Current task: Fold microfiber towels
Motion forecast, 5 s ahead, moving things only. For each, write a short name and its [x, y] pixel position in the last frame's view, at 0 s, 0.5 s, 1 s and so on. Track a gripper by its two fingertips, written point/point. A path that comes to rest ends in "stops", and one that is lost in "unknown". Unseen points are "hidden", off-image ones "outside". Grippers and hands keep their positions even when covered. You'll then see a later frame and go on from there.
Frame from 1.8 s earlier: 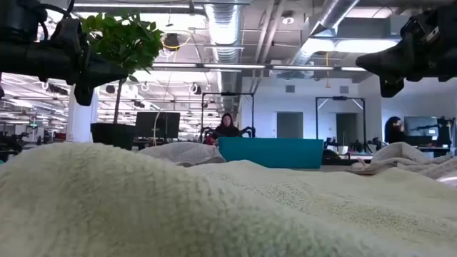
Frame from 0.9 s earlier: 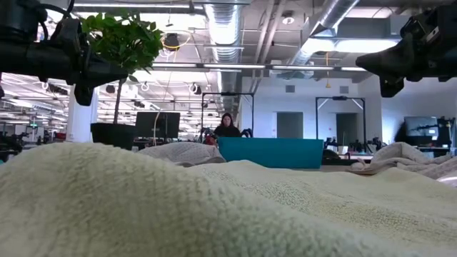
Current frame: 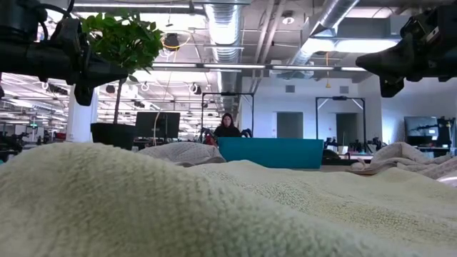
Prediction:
light blue microfiber towel: hidden hidden hidden hidden hidden hidden [50, 157] [67, 154] [80, 152] stops
robot's left gripper: [128, 74]/[128, 74] [127, 47]/[127, 47] [138, 45]/[138, 45] [101, 70]/[101, 70] [68, 93]/[68, 93] [87, 143]/[87, 143] [95, 177]/[95, 177] [161, 186]/[161, 186] [192, 149]/[192, 149] [105, 94]/[106, 94] [24, 110]/[36, 113]

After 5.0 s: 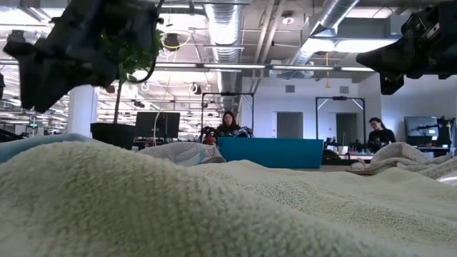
light blue microfiber towel: [83, 152] [83, 152] [83, 152] [83, 152] [83, 152] [86, 152] [97, 151] [104, 150] stops
robot's left gripper: [24, 110]/[36, 113] outside/[12, 153] outside/[10, 169] outside/[7, 171] outside outside [98, 145]/[98, 145] [113, 135]/[113, 135] [114, 136]/[114, 136] [115, 134]/[115, 134] [113, 131]/[113, 131]
robot's right gripper: [359, 55]/[357, 58] [359, 55]/[357, 58] [359, 55]/[357, 58] [359, 56]/[357, 58] [359, 56]/[357, 58] [359, 56]/[357, 58] [359, 49]/[357, 51] [338, 67]/[338, 67] [293, 63]/[295, 71] [256, 82]/[265, 98] [229, 124]/[242, 138]

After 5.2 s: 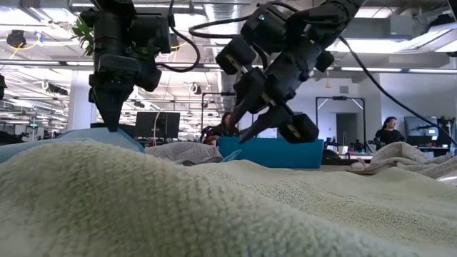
light blue microfiber towel: [104, 148] [104, 148] [104, 148] [104, 148] [104, 148] [114, 142] [138, 125] [162, 108] [188, 87] [202, 76] [205, 75]
robot's left gripper: [114, 131]/[114, 131] [114, 131]/[114, 131] [114, 131]/[114, 131] [114, 131]/[114, 131] [114, 131]/[114, 131] [111, 130]/[111, 130] [111, 91]/[111, 91] [136, 44]/[136, 44] [144, 5]/[144, 5] outside outside
robot's right gripper: [227, 127]/[239, 140] [233, 138]/[246, 150] [233, 141]/[246, 153] [228, 138]/[240, 150] [220, 151]/[234, 164] [213, 139]/[214, 140] [248, 97]/[248, 97] [258, 47]/[258, 47] [264, 12]/[265, 13] [270, 3]/[270, 3] [286, 5]/[286, 5]

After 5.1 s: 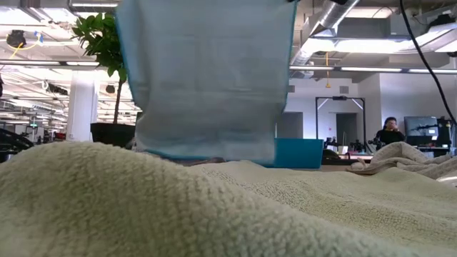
light blue microfiber towel: [205, 76] [193, 78] [179, 80] [176, 98] [171, 121] [170, 129] [169, 137] [163, 143] [150, 146] [162, 154] [171, 161]
robot's left gripper: outside outside outside outside [23, 63]/[23, 63] [90, 90]/[90, 90] [114, 93]/[114, 93] [123, 96]/[123, 96] [127, 97]/[128, 99] [114, 99]/[116, 104] [83, 97]/[73, 100]
robot's right gripper: [290, 2]/[291, 2] outside [350, 4]/[351, 4] [362, 37]/[362, 38] [306, 98]/[306, 99] [286, 113]/[286, 113] [282, 115]/[282, 115] [280, 115]/[281, 115] [279, 116]/[282, 116] [278, 107]/[286, 113] [301, 22]/[298, 43]

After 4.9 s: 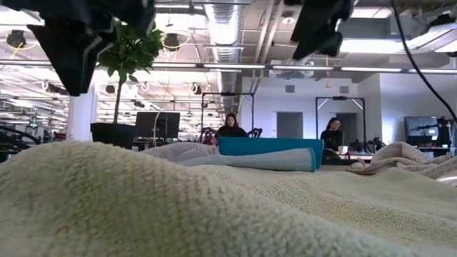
light blue microfiber towel: [171, 161] [171, 161] [171, 161] [171, 161] [170, 161] [185, 158] [209, 150] [233, 141] [241, 140] [243, 140] [246, 156]
robot's left gripper: [81, 93]/[74, 96] [37, 140]/[20, 148] [29, 165]/[7, 176] [36, 171]/[14, 184] [20, 178]/[20, 178] [78, 136]/[78, 136] [193, 114]/[193, 114] [242, 95]/[242, 95] [269, 98]/[269, 98] stops
robot's right gripper: [295, 37]/[295, 56] [310, 0]/[303, 26] [308, 3]/[301, 27] [298, 14]/[295, 35] [298, 12]/[295, 33] [310, 4]/[306, 27] [317, 7]/[313, 29] outside/[320, 21] outside/[319, 16] stops

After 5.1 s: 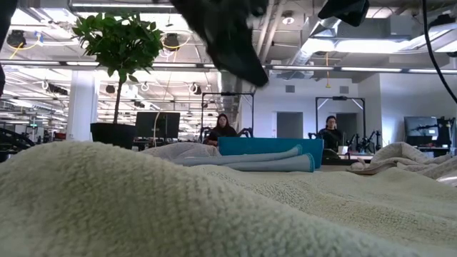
robot's left gripper: [265, 85]/[267, 82] outside outside outside outside outside stops
robot's right gripper: outside/[320, 17] [285, 67]/[295, 81] [262, 135]/[278, 143] [264, 151]/[280, 157] [267, 163]/[284, 169] [262, 165]/[278, 172] [250, 153]/[265, 163] [248, 154]/[263, 163] [246, 155]/[262, 163] [245, 164]/[258, 171] [247, 165]/[249, 166]

